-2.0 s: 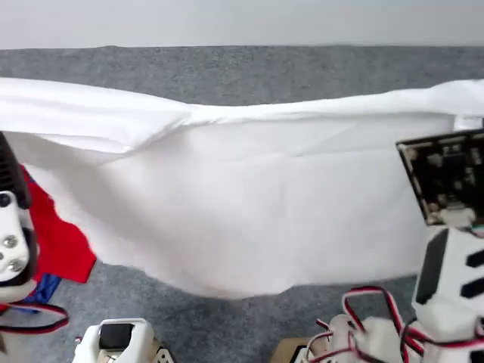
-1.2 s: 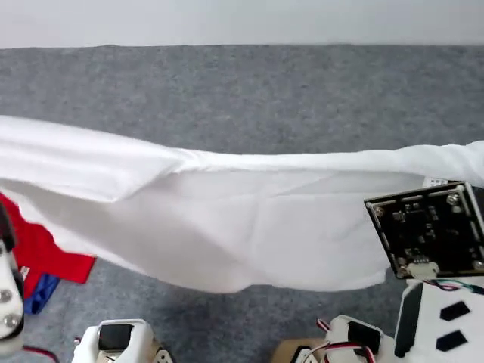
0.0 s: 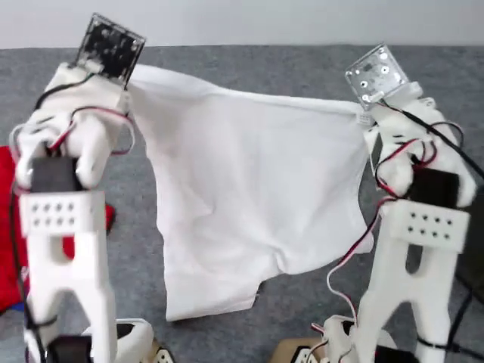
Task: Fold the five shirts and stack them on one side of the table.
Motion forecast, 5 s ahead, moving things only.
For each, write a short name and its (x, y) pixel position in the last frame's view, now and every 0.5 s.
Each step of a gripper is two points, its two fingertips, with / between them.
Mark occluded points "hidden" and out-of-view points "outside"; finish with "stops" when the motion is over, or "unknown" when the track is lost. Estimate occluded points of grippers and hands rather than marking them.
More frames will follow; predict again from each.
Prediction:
white printed T-shirt: (246, 185) (248, 166) (236, 176) (237, 184) (237, 182) (237, 182) (237, 182) (237, 182) (237, 182) (238, 180) (239, 175)
left gripper: (117, 74)/(125, 77) (137, 49)/(145, 52) (146, 45)/(154, 48) (147, 82)/(154, 84) (136, 70)/(162, 65) (154, 138)/(176, 135) (172, 206)/(189, 205) (180, 274)/(197, 276) (183, 297)/(194, 298) (185, 288)/(192, 289) (181, 265)/(187, 265)
right gripper: (387, 116)/(396, 113) (371, 82)/(392, 75) (363, 76)/(390, 58) (363, 110)/(389, 98) (364, 149)/(386, 143) (367, 162)/(389, 158) (370, 176)/(391, 173) (371, 185)/(393, 182) (374, 184)/(396, 182) (375, 185)/(396, 183) (372, 189)/(393, 187)

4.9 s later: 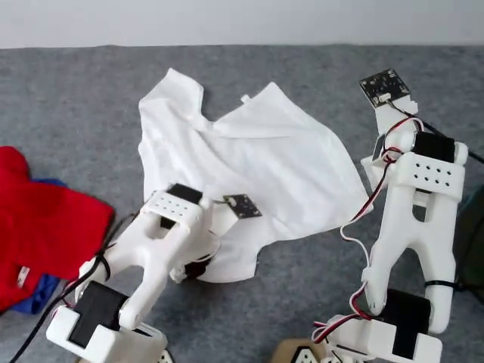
white printed T-shirt: (238, 178) (242, 163) (242, 162) (242, 162) (242, 162) (242, 162) (241, 162) (240, 163) (238, 164) (231, 156) (230, 133)
left gripper: (186, 277)/(192, 277) (160, 219)/(166, 217) (159, 216)/(164, 215) (159, 215)/(165, 214) (159, 215)/(165, 214) (159, 215)/(165, 214) (159, 215)/(165, 214) (159, 215)/(165, 214) (159, 215)/(165, 214) (153, 197)/(160, 196) (131, 132)/(140, 132)
right gripper: (375, 186)/(396, 184) (358, 200)/(380, 199) (344, 208)/(368, 208) (336, 208)/(360, 208) (335, 206)/(358, 207) (338, 211)/(358, 212) (339, 215)/(355, 215) (338, 215)/(349, 215) (334, 214)/(342, 214) (341, 197)/(348, 197) (385, 150)/(393, 150)

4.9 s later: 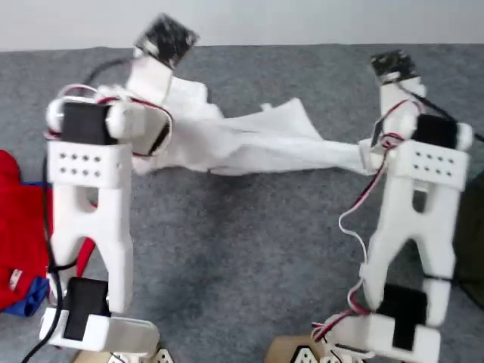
white printed T-shirt: (223, 136) (256, 120) (266, 117) (254, 134) (242, 151) (246, 149) (254, 173) (267, 150) (275, 127) (271, 123) (263, 130)
left gripper: (138, 154)/(147, 154) (103, 45)/(115, 48) (65, 2)/(82, 6) (42, 14)/(57, 23) (19, 26)/(33, 39) (73, 22)/(81, 34) (148, 52)/(156, 60) (166, 42)/(172, 49) (171, 12)/(177, 19) (172, 0)/(181, 2) (155, 0)/(170, 0)
right gripper: (375, 164)/(383, 164) (425, 94)/(435, 93) (477, 58)/(482, 56) (481, 75)/(482, 73) (482, 91)/(482, 90) (450, 115)/(460, 113) (396, 135)/(405, 132) (395, 91)/(405, 87) (395, 55)/(405, 51) (398, 58)/(408, 54) (411, 78)/(421, 74)

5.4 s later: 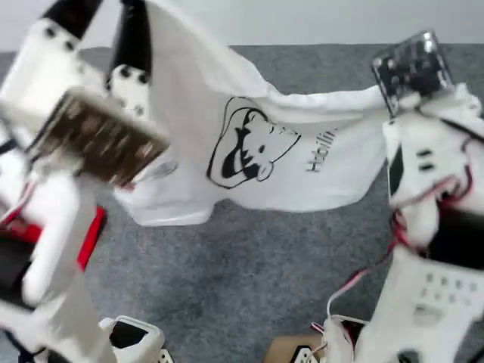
white printed T-shirt: (242, 136) (225, 188) (237, 215) (251, 206) (257, 186) (257, 190) (257, 203) (256, 215) (257, 220) stops
left gripper: (113, 0)/(131, 0) (64, 35)/(77, 48) (126, 64)/(134, 75) (155, 61)/(163, 69) (155, 56)/(163, 63) (158, 91)/(165, 96) (163, 145)/(170, 147) (160, 224)/(167, 225) (156, 268)/(163, 269) (154, 283)/(161, 284) (138, 284)/(155, 292)
right gripper: (414, 96)/(426, 92) (425, 143)/(444, 139) (401, 155)/(414, 150) (380, 137)/(391, 131) (376, 104)/(386, 101) (371, 107)/(381, 104) (367, 143)/(375, 141) (363, 183)/(371, 183) (368, 206)/(376, 205) (371, 217)/(379, 215) (373, 219)/(390, 213)

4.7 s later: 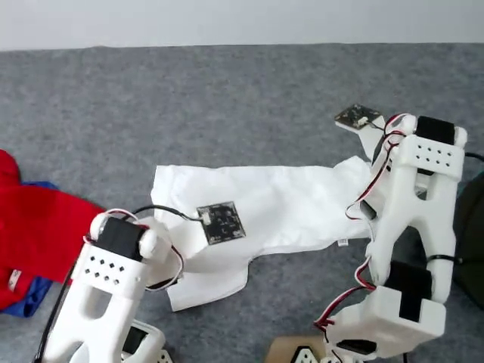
white printed T-shirt: (257, 221) (257, 222) (257, 222) (257, 222) (257, 222) (257, 222) (257, 222) (258, 222) (262, 220) (273, 217) (278, 216)
left gripper: (154, 284)/(161, 285) (130, 267)/(151, 275) (127, 225)/(155, 234) (146, 202)/(172, 210) (154, 206)/(177, 210) (163, 210)/(183, 211) (166, 208)/(181, 208) (167, 205)/(178, 204) (169, 200)/(176, 200) (173, 195)/(179, 194) (176, 190)/(189, 188)
right gripper: (371, 219)/(379, 217) (367, 211)/(387, 206) (351, 195)/(373, 191) (342, 188)/(364, 185) (349, 185)/(369, 182) (356, 182)/(374, 180) (357, 180)/(372, 178) (356, 178)/(367, 177) (362, 175)/(371, 175) (377, 172)/(386, 172) (373, 168)/(388, 168)

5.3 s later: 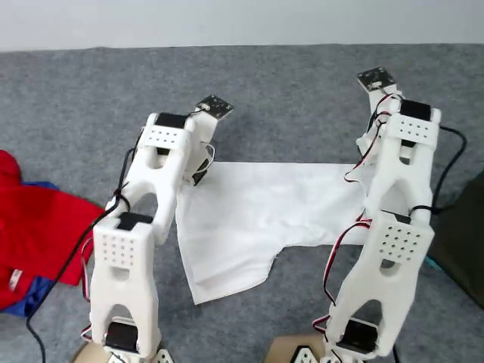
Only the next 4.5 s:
left gripper: (180, 188)/(194, 185) (182, 184)/(190, 183) (183, 184)/(190, 183) (183, 184)/(191, 183) (183, 184)/(191, 183) (183, 184)/(191, 183) (173, 175)/(182, 175) (159, 165)/(171, 165) (93, 180)/(108, 180) (32, 198)/(48, 198)
right gripper: (367, 166)/(383, 166) (370, 166)/(385, 166) (390, 166)/(404, 168) (380, 157)/(396, 159) (394, 176)/(408, 178) (406, 169)/(421, 172) (399, 163)/(415, 166) (387, 160)/(404, 163) (350, 197)/(368, 199) (318, 237)/(337, 237)

